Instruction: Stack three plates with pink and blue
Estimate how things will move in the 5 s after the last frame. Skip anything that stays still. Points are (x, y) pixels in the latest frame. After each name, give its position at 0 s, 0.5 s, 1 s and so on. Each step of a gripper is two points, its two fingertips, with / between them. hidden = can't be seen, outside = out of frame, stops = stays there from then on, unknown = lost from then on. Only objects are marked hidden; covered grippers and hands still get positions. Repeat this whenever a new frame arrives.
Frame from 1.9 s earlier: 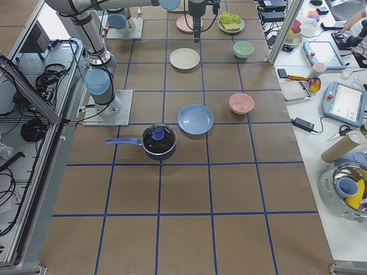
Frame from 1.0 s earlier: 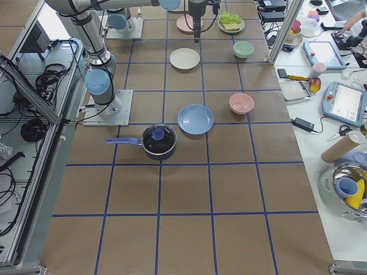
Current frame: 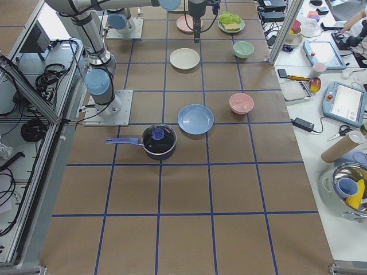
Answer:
robot's left gripper: outside outside/(194, 7) (192, 9)/(192, 17) (191, 18)/(191, 26) (193, 24)/(193, 30) (194, 27)/(194, 32) (193, 28)/(193, 32) (193, 28)/(193, 31) (193, 29)/(194, 31) stops
robot's right gripper: (196, 31)/(196, 43) (196, 31)/(196, 43) (196, 31)/(196, 43) (196, 31)/(196, 43) (196, 31)/(196, 43) (197, 35)/(198, 47) (203, 57)/(208, 69) (210, 86)/(215, 100) (208, 111)/(214, 125) (202, 125)/(208, 138) (201, 131)/(203, 137)

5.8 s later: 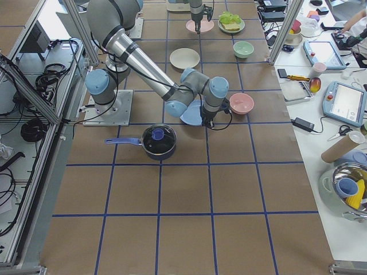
pink plate: (200, 26) (200, 29) (199, 33) (197, 37) (191, 42) (188, 47) (186, 52) (186, 53) (186, 54) (185, 56) (185, 58)
blue plate: (196, 113) (198, 105) (200, 97) (202, 92) (202, 92) (202, 91) (202, 90) (202, 90) (202, 89) (201, 84) (201, 79)
robot's left gripper: (200, 33)/(200, 33) (204, 32)/(204, 33) (202, 39)/(202, 40) (198, 46)/(198, 47) (193, 52)/(193, 53) (191, 58)/(191, 58) (191, 61)/(191, 62) (190, 63)/(190, 63) (189, 64)/(189, 64) (188, 60)/(189, 65) (191, 46)/(193, 58)
robot's right gripper: (204, 122)/(205, 122) (209, 106)/(209, 107) (209, 104)/(209, 105) (209, 104)/(209, 105) (209, 104)/(210, 104) (209, 103)/(210, 104) (209, 103)/(210, 103) (209, 102)/(210, 103) (209, 102)/(209, 102) (209, 99)/(209, 99) (209, 90)/(209, 91)

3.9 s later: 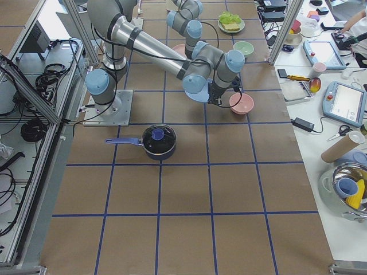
blue plate: (202, 90) (201, 85) (201, 80) (199, 72) (195, 62) (192, 55) (189, 55) (186, 56) stops
robot's left gripper: (189, 64)/(190, 64) (188, 62)/(189, 65) (190, 51)/(192, 62) (196, 32)/(196, 44) (204, 10)/(204, 20) outside/(208, 0) outside outside outside outside outside
robot's right gripper: (209, 102)/(209, 103) (209, 99)/(209, 100) (209, 92)/(209, 93) (208, 87)/(208, 88) (203, 70)/(203, 70) (195, 62)/(196, 62) (191, 63)/(191, 63) (189, 61)/(190, 64) (193, 53)/(196, 63) (205, 43)/(209, 54) (207, 36)/(210, 47)

